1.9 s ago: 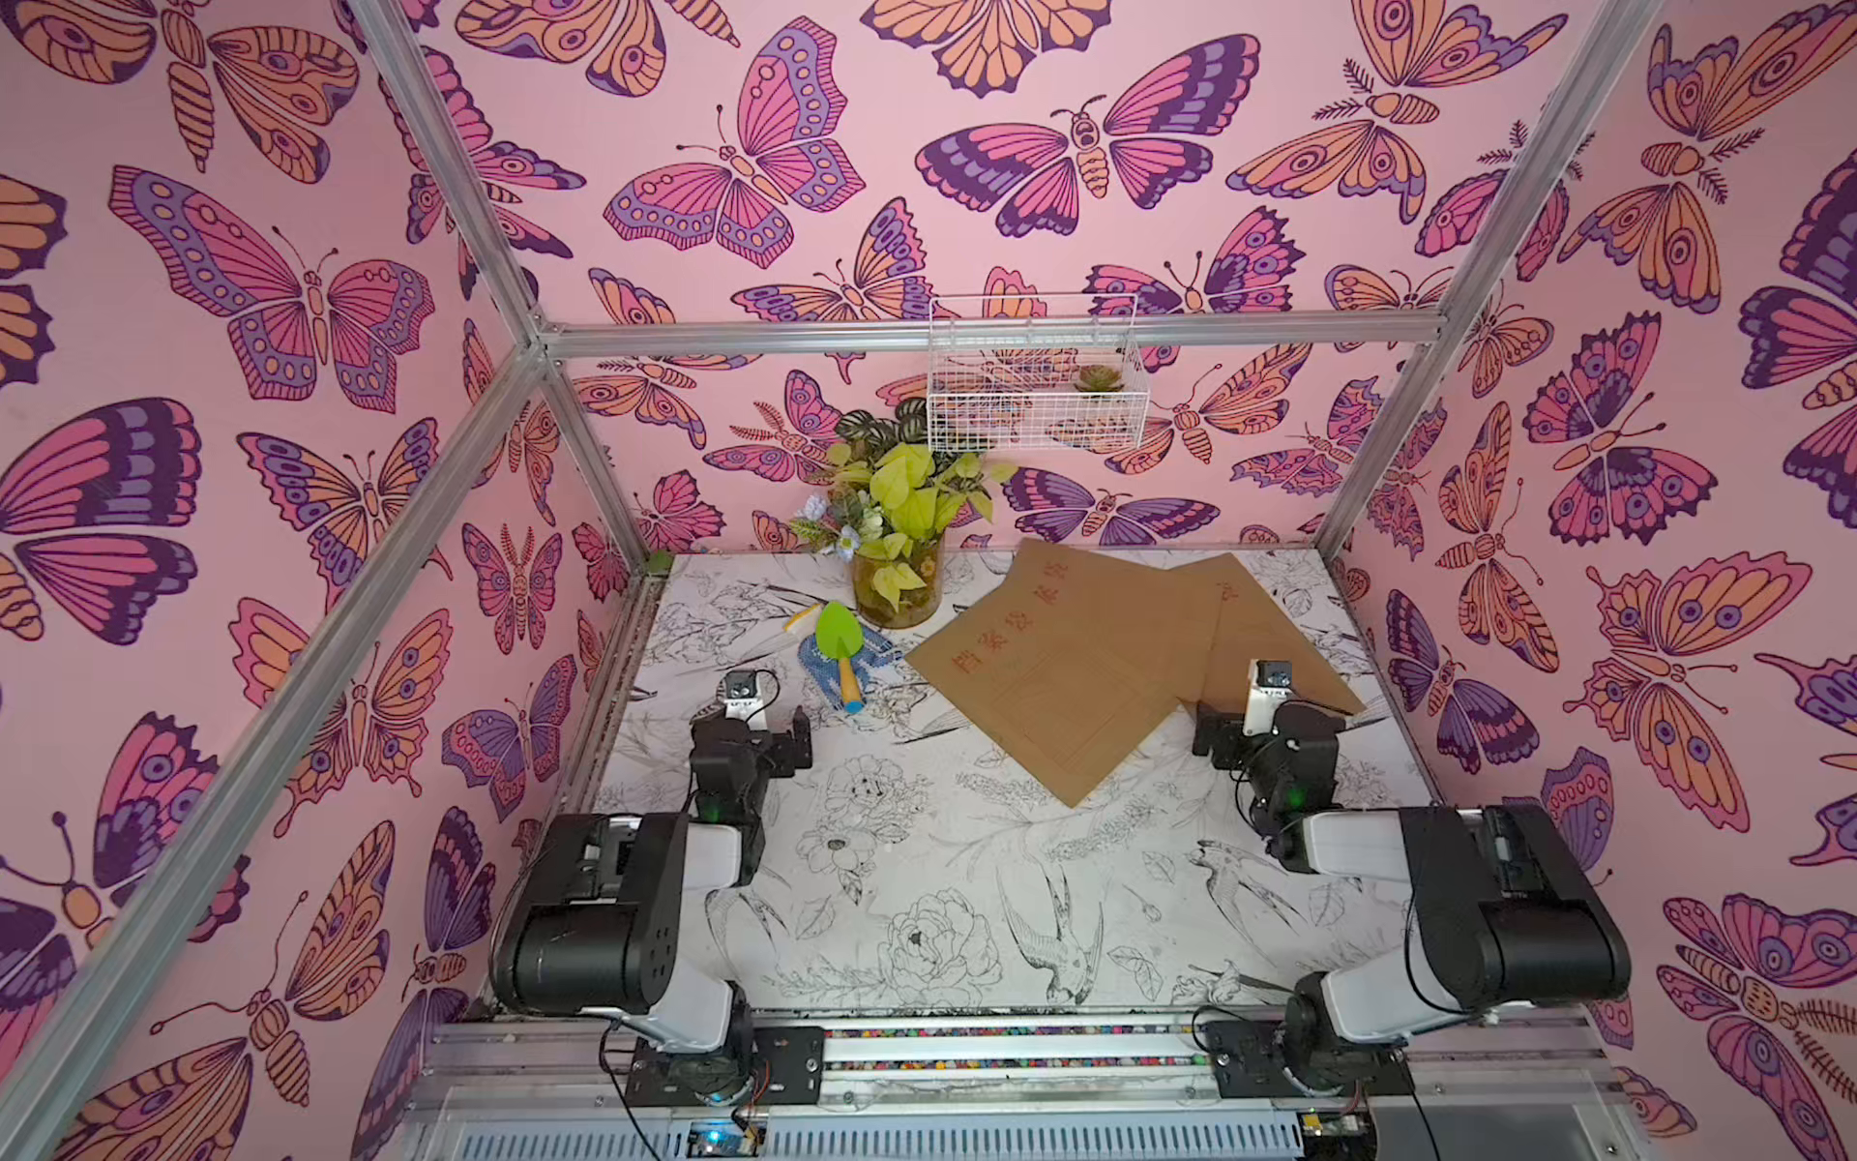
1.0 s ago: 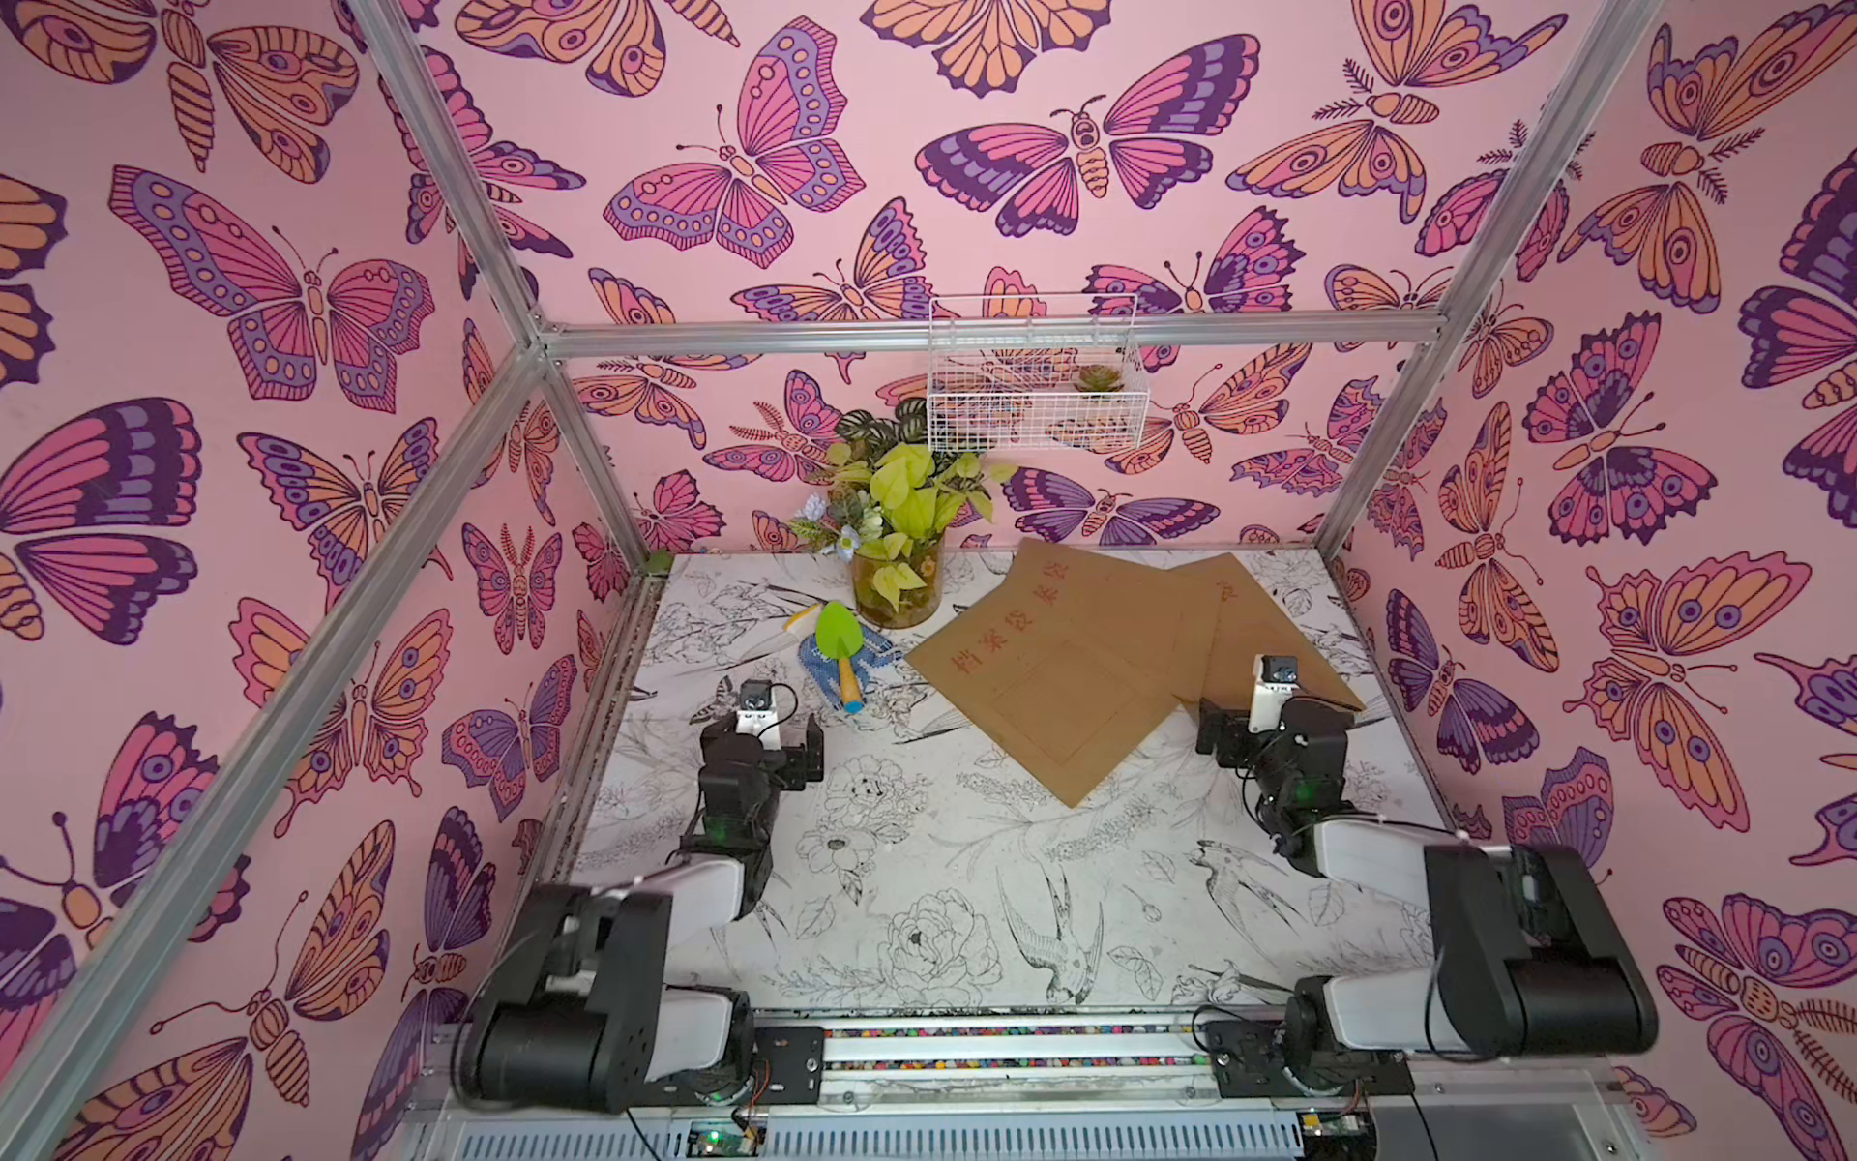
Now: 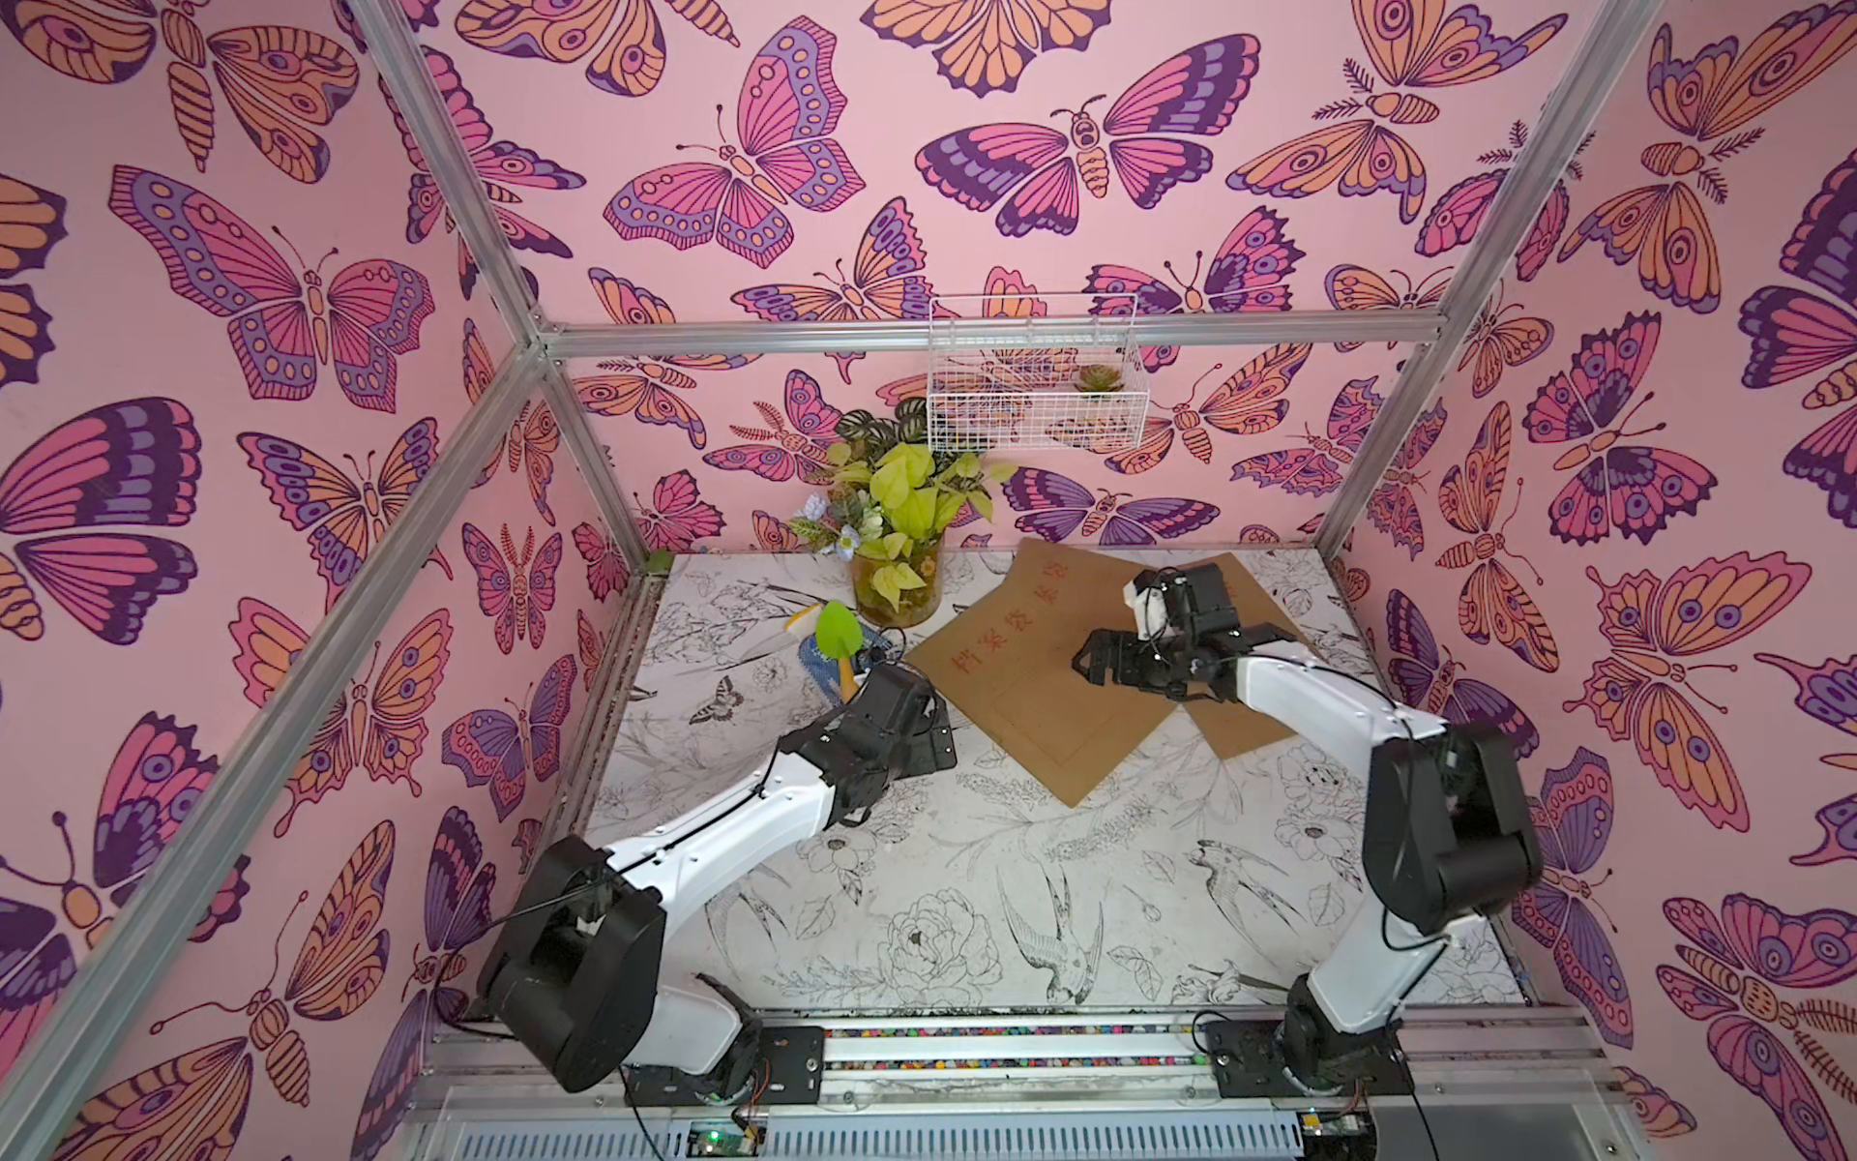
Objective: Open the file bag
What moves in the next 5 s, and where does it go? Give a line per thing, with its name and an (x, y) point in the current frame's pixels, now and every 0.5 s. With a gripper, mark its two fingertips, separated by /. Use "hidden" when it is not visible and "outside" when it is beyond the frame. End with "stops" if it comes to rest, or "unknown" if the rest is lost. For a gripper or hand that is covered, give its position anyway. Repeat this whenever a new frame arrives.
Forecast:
brown paper file bag with string closure: (1053, 673) (1053, 673) (1045, 682) (1004, 772) (989, 804) (989, 804) (985, 804) (974, 804) (972, 806) (970, 807) (990, 791)
robot's left gripper: (871, 748)/(943, 734) (861, 784)/(929, 760) (870, 790)/(936, 764) (844, 795)/(905, 766) (885, 785)/(935, 774) (914, 787)/(943, 783) (922, 789)/(939, 786) (922, 794)/(937, 792) (927, 796)/(941, 794) (933, 796)/(947, 795) (921, 771)/(959, 773)
robot's right gripper: (1071, 664)/(1128, 674) (1051, 697)/(1109, 704) (1039, 726)/(1097, 732) (961, 858)/(1019, 847) (1017, 799)/(1071, 806) (1052, 786)/(1095, 811) (1040, 768)/(1076, 796) (1036, 771)/(1063, 799) (1042, 778)/(1061, 796) (1043, 794)/(1050, 802) (1056, 785)/(1057, 786)

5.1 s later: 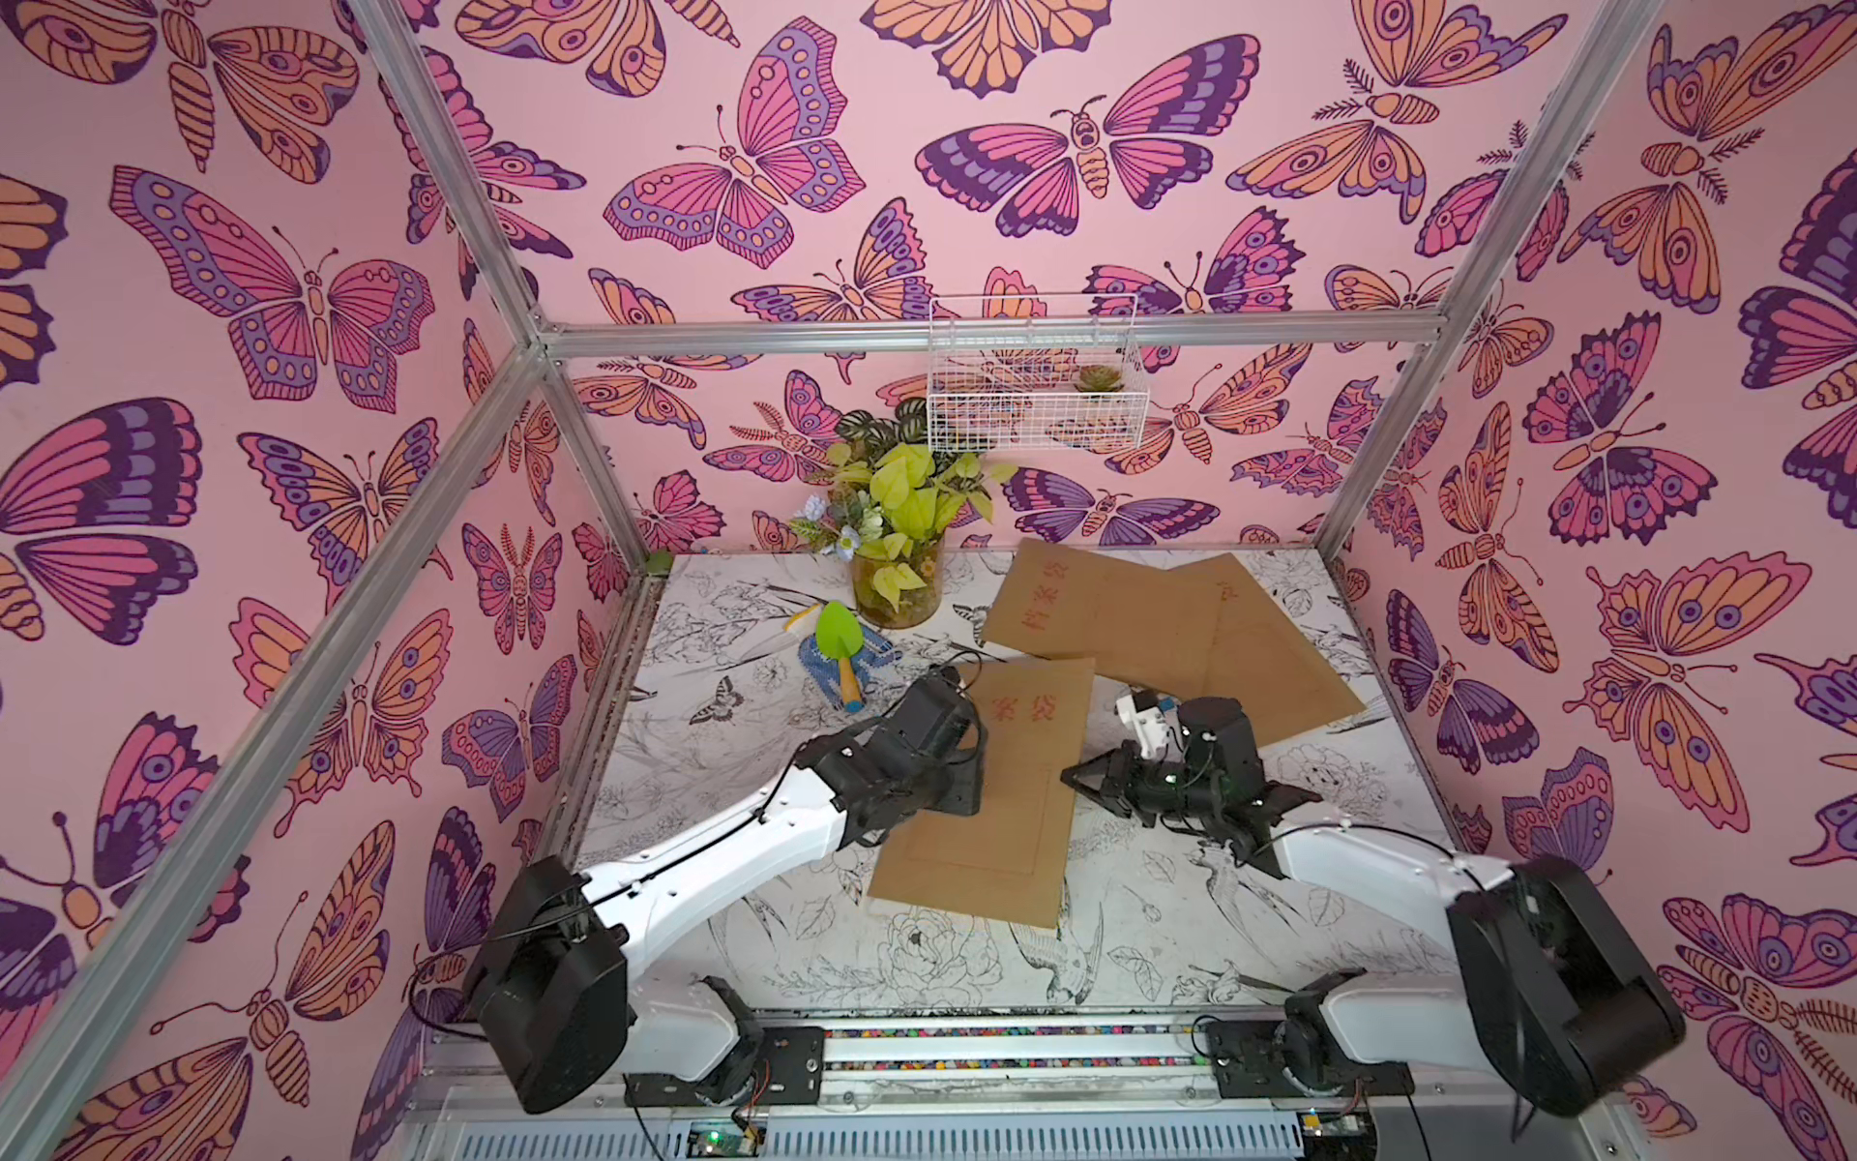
brown paper file bag with string closure: (995, 787) (1068, 755) (1075, 759) (1088, 760) (1085, 729) (1030, 624) (1068, 551) (1097, 521) (1097, 511) (1097, 508) (1175, 566)
robot's left gripper: (940, 767)/(985, 776) (1022, 801)/(1093, 861) (1047, 821)/(1088, 871) (1043, 832)/(1056, 849) (1010, 808)/(1012, 809) (977, 738)/(979, 739) (976, 694)/(978, 696) (978, 695)/(979, 697) (947, 699)/(949, 700) (943, 689)/(946, 690) (857, 615)/(922, 617)
robot's right gripper: (1065, 776)/(1066, 776) (1130, 753)/(1131, 755) (1138, 755)/(1139, 756) (1139, 756)/(1140, 757) (1193, 668)/(1219, 713) (1195, 713)/(1253, 736) (1132, 644)/(1155, 662) (1148, 557)/(1133, 562) (1186, 529)/(1154, 520) (1198, 527)/(1191, 523) (1225, 571)/(1226, 570)

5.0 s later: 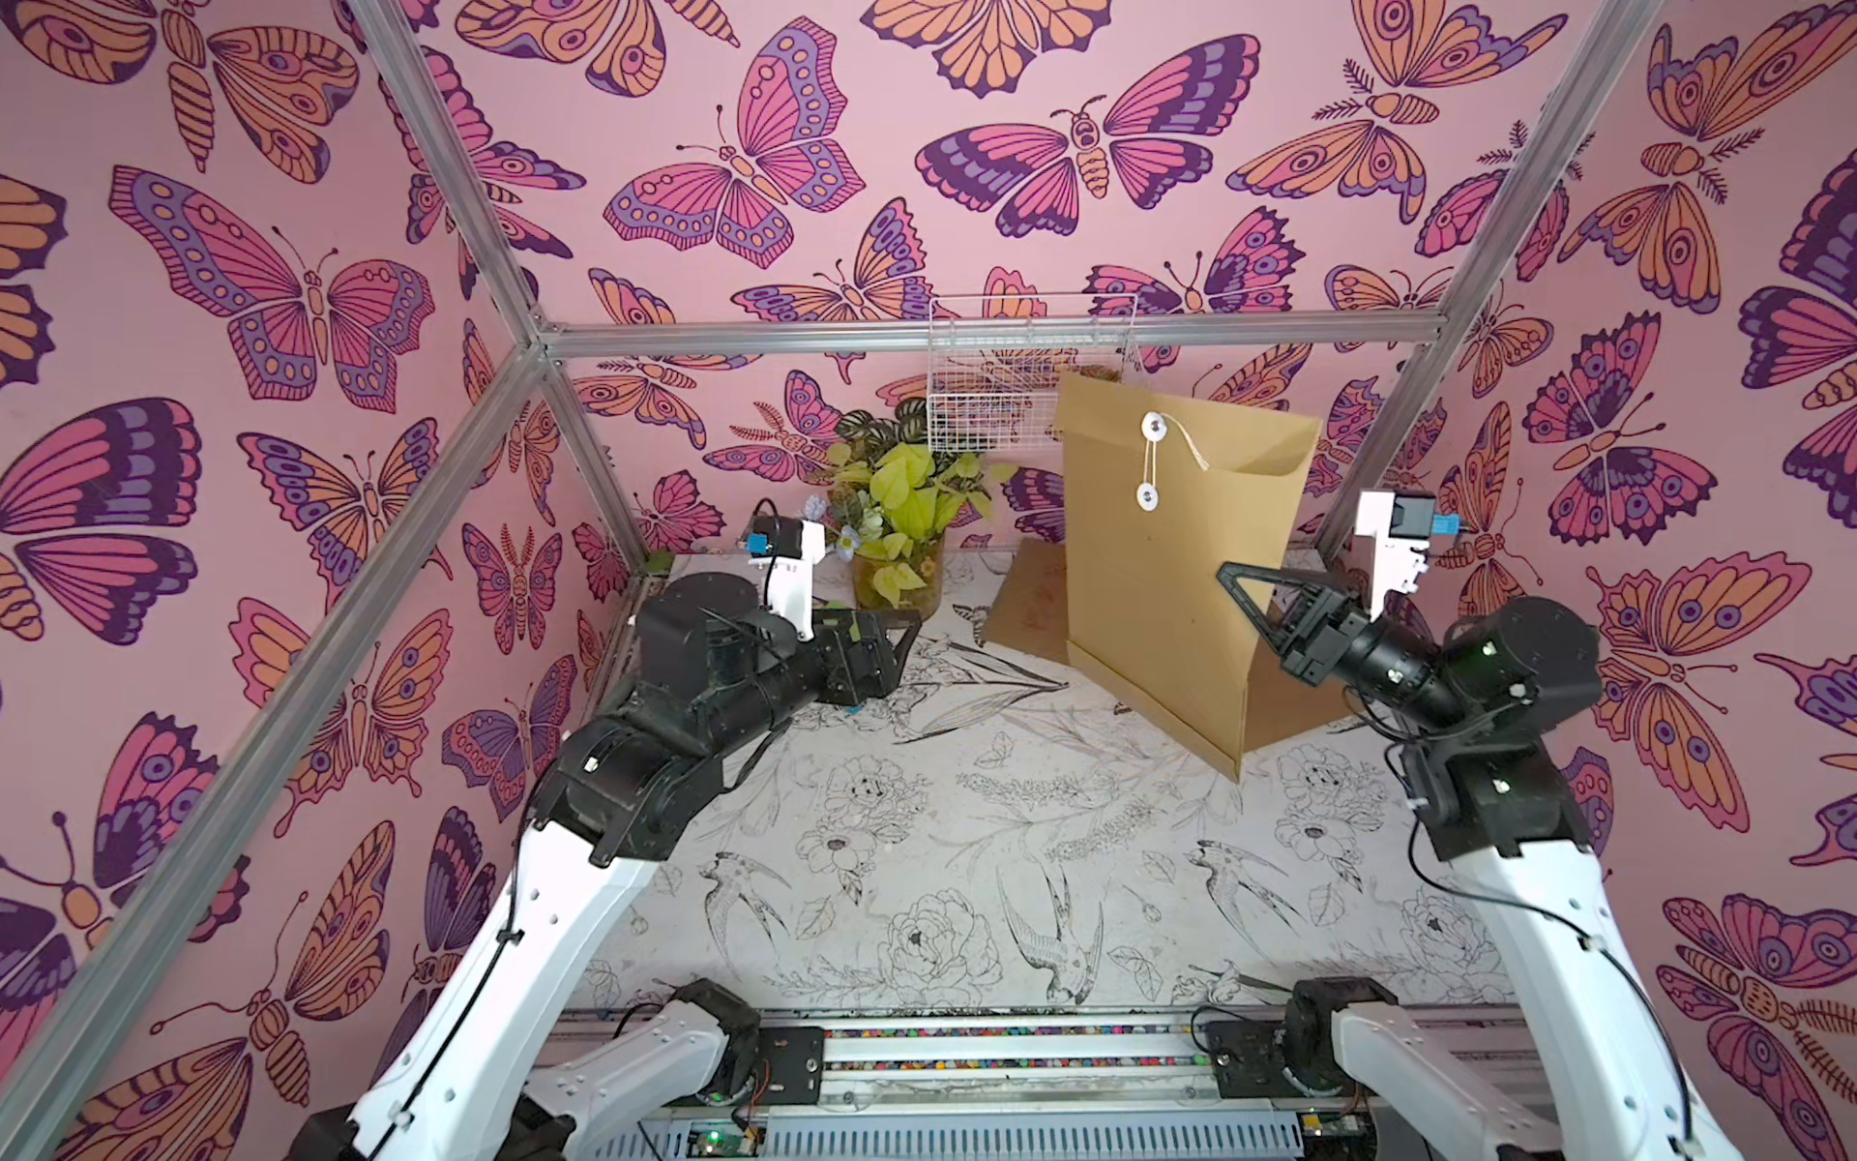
brown paper file bag with string closure: (1175, 566) (1158, 610) (1134, 618) (1106, 645) (1096, 658) (1085, 661) (1034, 669) (1010, 691) (1001, 711) (1001, 719) (1001, 728)
robot's left gripper: (857, 615)/(922, 617) (909, 576)/(966, 597) (943, 576)/(986, 617) (975, 588)/(990, 620) (975, 603)/(980, 618) (978, 616)/(978, 617) (975, 633)/(977, 634) (1015, 670)/(1017, 672) (1019, 682)/(1021, 684) stops
robot's right gripper: (1225, 571)/(1226, 570) (1228, 608)/(1229, 607) (1243, 621)/(1243, 618) (1216, 629)/(1215, 627) (1213, 630)/(1213, 628) (1209, 631)/(1208, 620) (1216, 651)/(1243, 635) (1131, 659)/(1143, 655) (1128, 646)/(1131, 641) (1128, 646)/(1128, 643) (1128, 659)/(1128, 659)

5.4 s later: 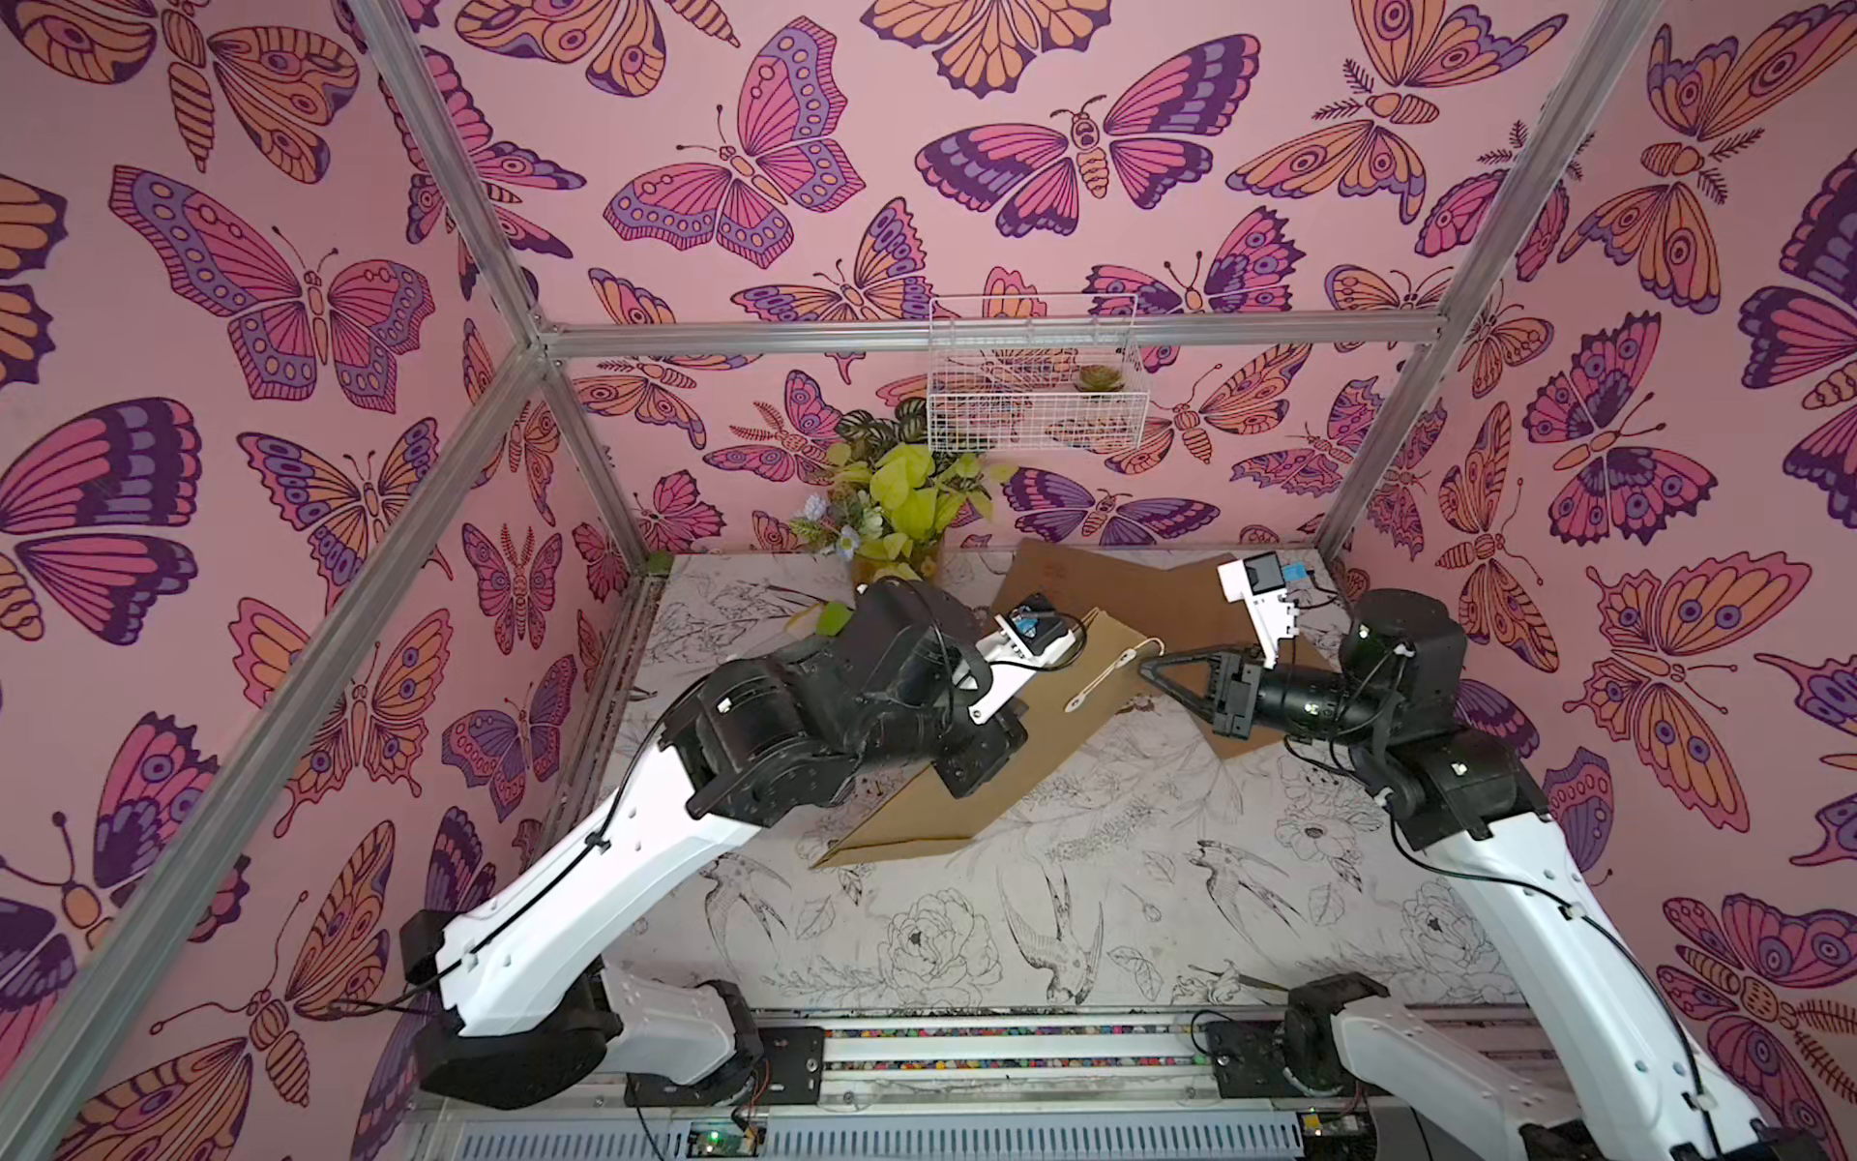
brown paper file bag with string closure: (1001, 734) (1009, 737) (1015, 745) (1029, 735) (1059, 731) (1074, 729) (1071, 736) (1065, 743) (1059, 751) (1048, 765) (1041, 780)
robot's left gripper: (1022, 709)/(1023, 711) (1027, 710)/(1029, 712) (1032, 719)/(1034, 721) (1048, 709)/(1049, 711) (1074, 700)/(1076, 701) (1082, 690)/(1084, 692) (1073, 701)/(1075, 702) (1055, 708)/(1057, 709) (1051, 720)/(1052, 721) (1044, 730)/(1045, 732) (1043, 744)/(1044, 746)
robot's right gripper: (1142, 666)/(1142, 666) (1158, 666)/(1159, 666) (1165, 666)/(1165, 665) (1145, 670)/(1145, 670) (1146, 692)/(1146, 692) (1160, 712)/(1161, 712) (1177, 705)/(1178, 704) (1181, 696)/(1182, 696) (1193, 692)/(1194, 692) (1195, 683)/(1196, 683) (1188, 650)/(1189, 650)

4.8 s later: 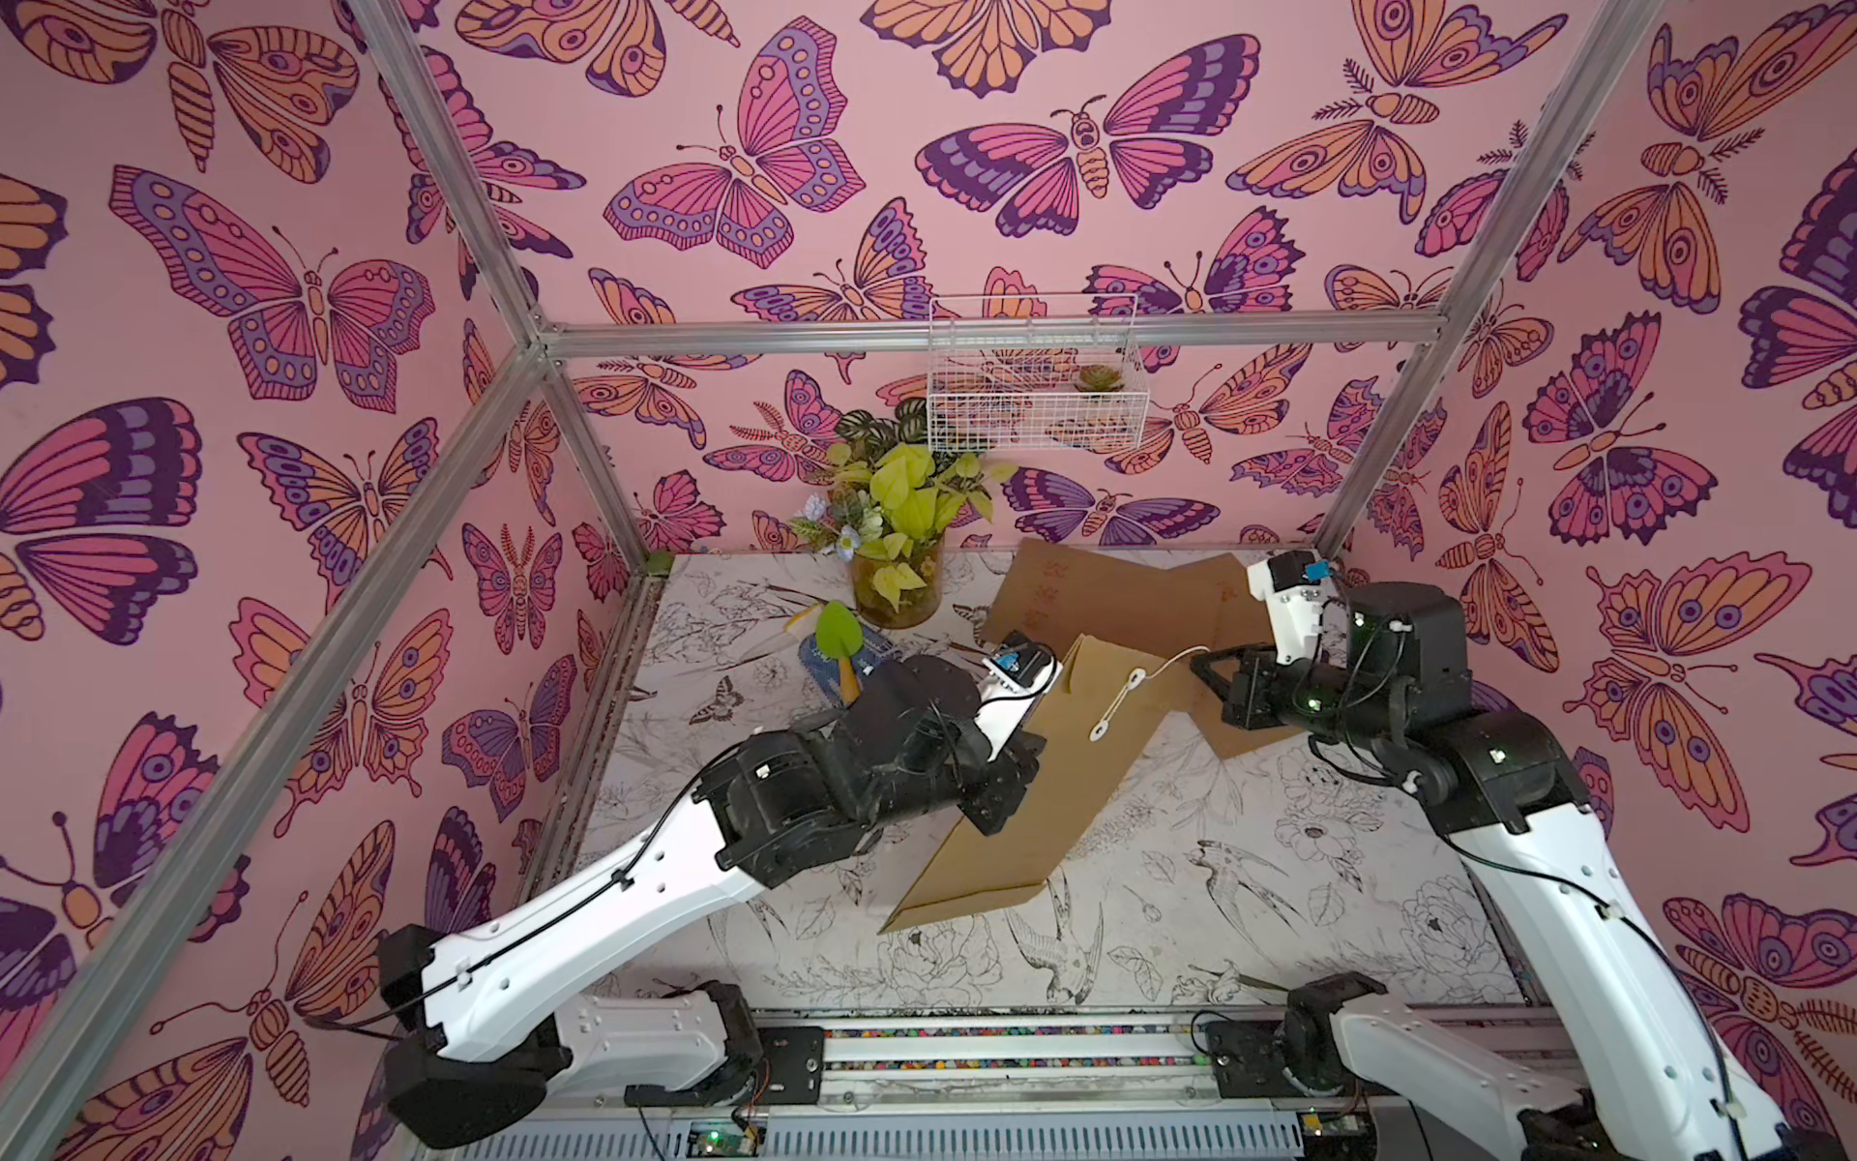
brown paper file bag with string closure: (1039, 778) (1045, 784) (1055, 786) (1073, 765) (1093, 734) (1091, 730) (1091, 729) (1091, 722) (1091, 717) (1086, 724) (1081, 729)
robot's left gripper: (1040, 742)/(1042, 744) (1049, 750)/(1051, 751) (1055, 754)/(1056, 756) (1073, 704)/(1075, 706) (1084, 700)/(1086, 701) (1092, 696)/(1093, 697) (1091, 694)/(1092, 695) (1086, 685)/(1087, 686) (1074, 685)/(1075, 686) (1061, 688)/(1063, 689) (1054, 698)/(1056, 699)
robot's right gripper: (1192, 661)/(1194, 661) (1182, 633)/(1183, 633) (1158, 637)/(1159, 637) (1171, 587)/(1172, 587) (1168, 586)/(1169, 585) (1154, 589)/(1155, 589) (1149, 644)/(1150, 644) (1170, 682)/(1171, 682) (1197, 692)/(1198, 692) (1199, 673)/(1201, 673) (1207, 672)/(1208, 672)

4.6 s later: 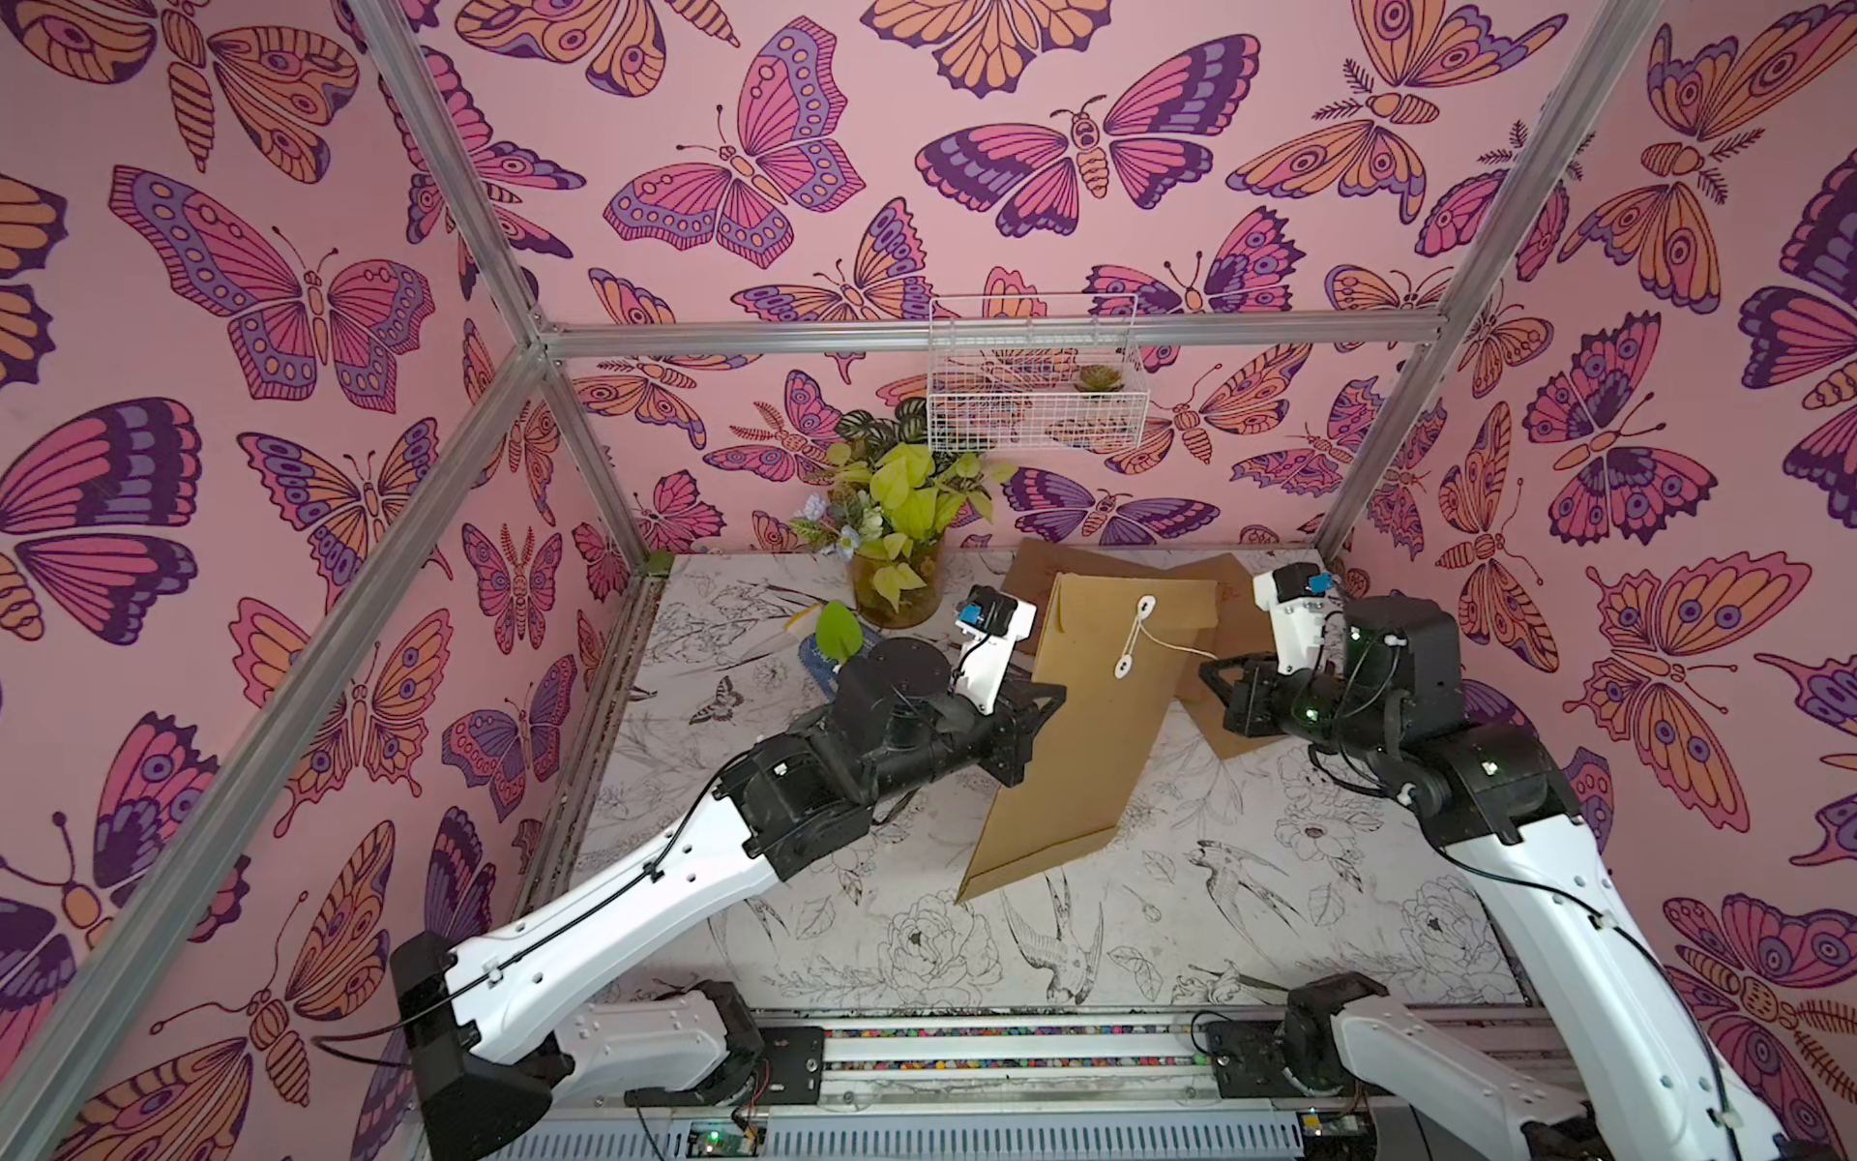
brown paper file bag with string closure: (1085, 726) (1080, 730) (1075, 736) (1067, 742) (1059, 749) (1062, 758) (1065, 760) (1072, 760) (1081, 735) (1098, 688) (1108, 659)
robot's left gripper: (1061, 691)/(1063, 692) (1054, 698)/(1056, 700) (1051, 703)/(1053, 704) (1045, 711)/(1047, 712) (1040, 719)/(1042, 721) (1053, 729)/(1055, 731) (1072, 731)/(1074, 733) (1081, 729)/(1082, 731) (1083, 709)/(1085, 710) (1090, 645)/(1092, 646) (1100, 626)/(1102, 627)
robot's right gripper: (1202, 669)/(1203, 669) (1205, 672)/(1207, 672) (1202, 680)/(1204, 680) (1206, 681)/(1208, 681) (1225, 682)/(1226, 682) (1224, 648)/(1225, 648) (1221, 608)/(1222, 608) (1218, 569)/(1219, 569) (1199, 565)/(1200, 565) (1174, 605)/(1174, 605) (1155, 637)/(1155, 637)

